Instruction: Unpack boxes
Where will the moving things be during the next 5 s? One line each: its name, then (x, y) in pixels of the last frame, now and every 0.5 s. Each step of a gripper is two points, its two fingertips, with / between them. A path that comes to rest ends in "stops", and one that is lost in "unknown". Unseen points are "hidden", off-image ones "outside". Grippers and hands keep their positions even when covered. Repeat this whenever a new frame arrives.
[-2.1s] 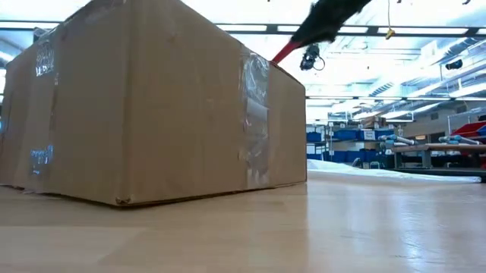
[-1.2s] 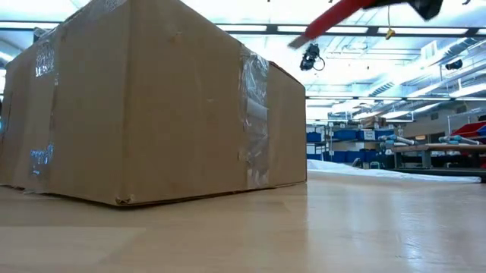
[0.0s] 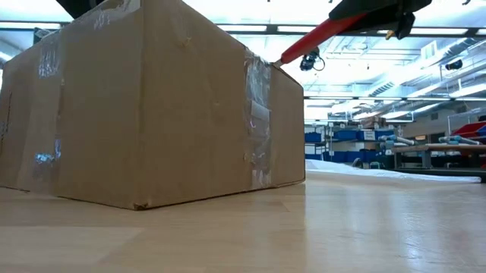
taped cardboard box: (150, 109) (154, 107) (152, 106) (148, 106) (144, 107) (159, 109) (188, 112) (194, 112) stops
red box cutter: (320, 34) (311, 25) (310, 24) (308, 25) (306, 31) (298, 24) (287, 4) hidden hidden hidden hidden
left gripper: (106, 33)/(124, 23) outside outside outside (68, 15)/(80, 7) (101, 22)/(112, 13) (132, 29)/(144, 19) outside outside outside outside
right gripper: (330, 16)/(337, 33) (327, 3)/(331, 25) (326, 1)/(330, 24) (321, 5)/(325, 27) (319, 10)/(324, 32) (311, 10)/(316, 23) (300, 2)/(306, 4) outside outside outside outside

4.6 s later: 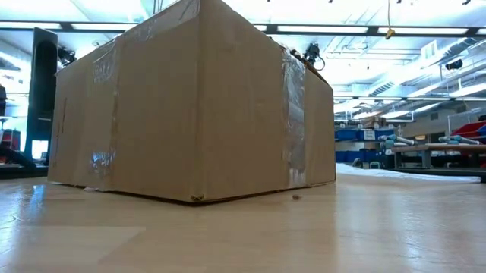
left gripper: outside outside outside outside outside outside outside (137, 31)/(157, 30) (144, 67)/(163, 60) (143, 75)/(161, 68) (142, 77)/(159, 70)
right gripper: outside outside outside outside outside outside outside outside (212, 38)/(221, 43) (207, 47)/(216, 52) (204, 52)/(213, 57)

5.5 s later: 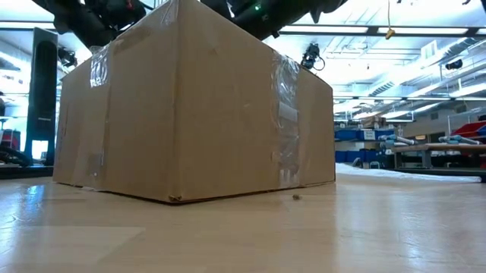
taped cardboard box: (193, 114) (197, 113) (200, 112) (200, 112) (200, 111) (195, 110) (178, 109) (162, 108) stops
red box cutter: hidden hidden hidden hidden (254, 35) (261, 20) (264, 12) (268, 11) stops
left gripper: (142, 77)/(159, 70) (145, 76)/(163, 68) (148, 76)/(165, 68) (149, 75)/(166, 68) (147, 72)/(164, 64) (142, 63)/(159, 55) (136, 55)/(154, 48) stops
right gripper: (204, 52)/(213, 57) (209, 50)/(218, 55) (222, 39)/(231, 44) (231, 32)/(242, 37) (244, 27)/(257, 32) (253, 15)/(267, 18) (261, 4)/(277, 5) (267, 0)/(285, 0) (268, 0)/(286, 0) (269, 0)/(287, 0) (266, 2)/(280, 9)

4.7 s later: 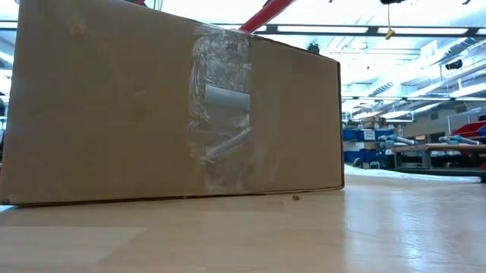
taped cardboard box: (163, 108) (163, 108) (149, 106) (143, 105) (147, 102) stops
red box cutter: (270, 11) (267, 11) (256, 9) (240, 2) hidden hidden hidden hidden hidden hidden hidden
right gripper: (269, 0)/(288, 0) (264, 3)/(275, 16) (254, 1)/(263, 14) (242, 0)/(253, 3) outside outside outside outside outside outside outside

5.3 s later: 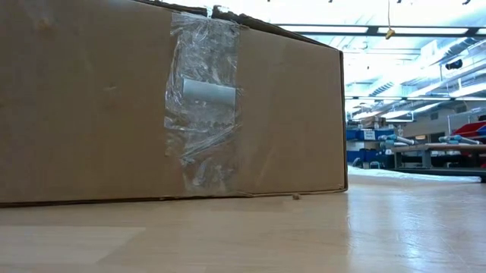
taped cardboard box: (147, 102) (147, 102) (147, 102) (145, 104) (163, 108) (176, 110) (163, 107) (140, 102) (118, 87) (137, 81) (164, 97)
red box cutter: hidden hidden (209, 0) (209, 8) (217, 19) (224, 26) (220, 19) (211, 5) hidden hidden hidden
left gripper: outside outside outside (134, 53)/(152, 49) (136, 56)/(153, 51) (137, 58)/(153, 53) (138, 54)/(156, 49) (141, 46)/(159, 41) outside outside outside
right gripper: outside outside (204, 0)/(217, 0) (202, 2)/(216, 8) (208, 12)/(223, 20) (212, 24)/(230, 28) (211, 17)/(228, 22) (208, 0)/(222, 6) outside outside outside

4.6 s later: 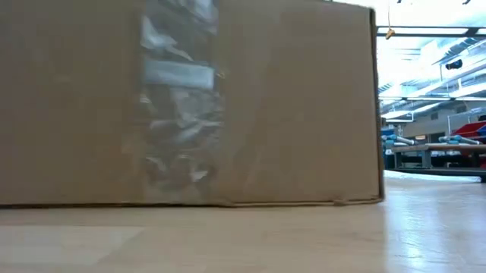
taped cardboard box: (150, 86) (170, 101) (189, 116) (186, 124) (185, 126) stops
red box cutter: hidden hidden (231, 39) (236, 51) (233, 46) (234, 53) (235, 57) (234, 59) (232, 62) (230, 61) (234, 61)
left gripper: outside outside (100, 76)/(118, 70) (112, 45)/(130, 44) (156, 75)/(169, 71) (164, 84)/(176, 79) (166, 86)/(176, 81) stops
right gripper: outside outside (222, 23)/(242, 24) (230, 35)/(246, 37) (231, 27)/(245, 31) (230, 36)/(245, 38) (229, 41)/(245, 43) (229, 43)/(245, 45) stops

